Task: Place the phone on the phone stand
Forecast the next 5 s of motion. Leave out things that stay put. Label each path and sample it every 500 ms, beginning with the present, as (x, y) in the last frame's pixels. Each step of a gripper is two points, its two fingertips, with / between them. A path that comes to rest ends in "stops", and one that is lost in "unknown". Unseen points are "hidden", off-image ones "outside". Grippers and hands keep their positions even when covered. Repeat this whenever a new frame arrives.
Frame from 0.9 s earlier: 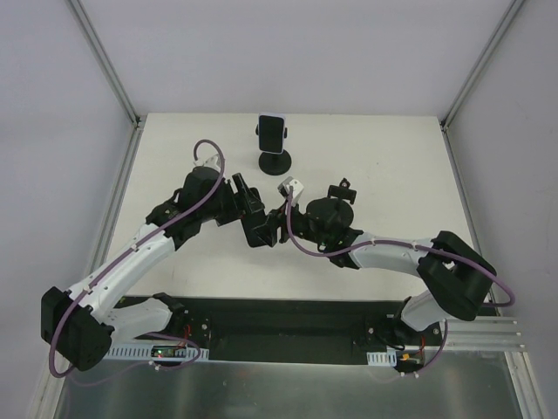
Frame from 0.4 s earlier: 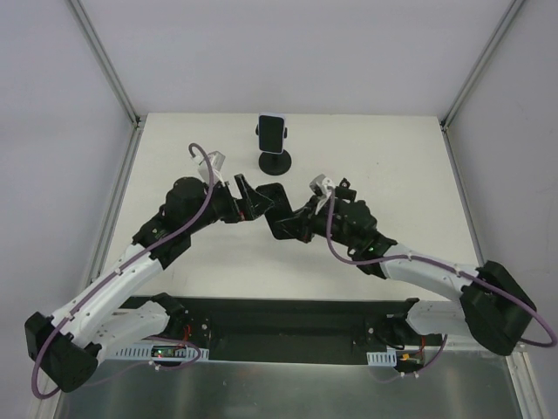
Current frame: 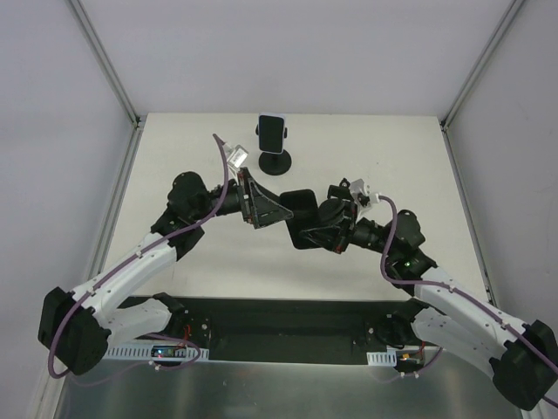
black phone: (303, 219) (307, 229) (310, 231) (314, 178) (312, 175) (310, 180) (314, 183) (321, 195) (332, 208) (342, 210) (334, 205)
black phone stand with round base: (337, 207) (337, 207) (337, 207) (337, 207) (337, 207) (337, 207) (337, 207) (328, 210) (319, 212) (316, 214) (313, 215)
robot's left gripper: (285, 201)/(292, 213) (300, 212)/(300, 224) (305, 216)/(305, 217) (312, 157)/(313, 159) (314, 159)/(314, 161) (312, 166)/(312, 168) (316, 170)/(316, 172) (320, 180)/(320, 182) (336, 194)/(335, 196) (345, 194)/(344, 196) (336, 188)/(334, 190)
robot's right gripper: (300, 229)/(300, 227) (305, 241)/(305, 239) (306, 244)/(306, 241) (345, 214)/(371, 212) (351, 202)/(363, 201) (351, 196)/(360, 196) (356, 194)/(357, 194) (347, 193)/(348, 193) (339, 193)/(339, 193) (336, 193)/(336, 193) (334, 194)/(335, 194)

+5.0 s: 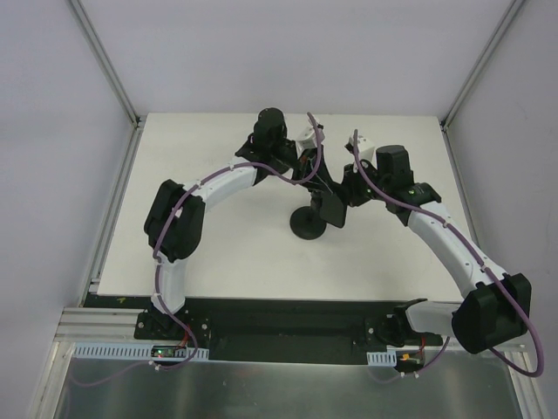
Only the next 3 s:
black phone: (334, 204) (325, 200) (318, 190) (301, 164) (308, 173) (308, 187) (303, 187)
black phone stand with round base: (313, 215) (310, 213) (316, 204) (294, 183) (295, 185) (301, 200) (300, 203)
robot's left gripper: (336, 188)/(335, 190) (326, 181)/(325, 183) (312, 176)/(314, 178) (301, 153)/(304, 155) (307, 163)/(309, 165) (310, 185)/(311, 187) (286, 153)/(300, 176)
robot's right gripper: (334, 194)/(335, 194) (333, 191)/(333, 191) (336, 190)/(337, 190) (310, 207)/(310, 207) (368, 192)/(368, 192) (344, 213)/(349, 212) (346, 222)/(377, 218)

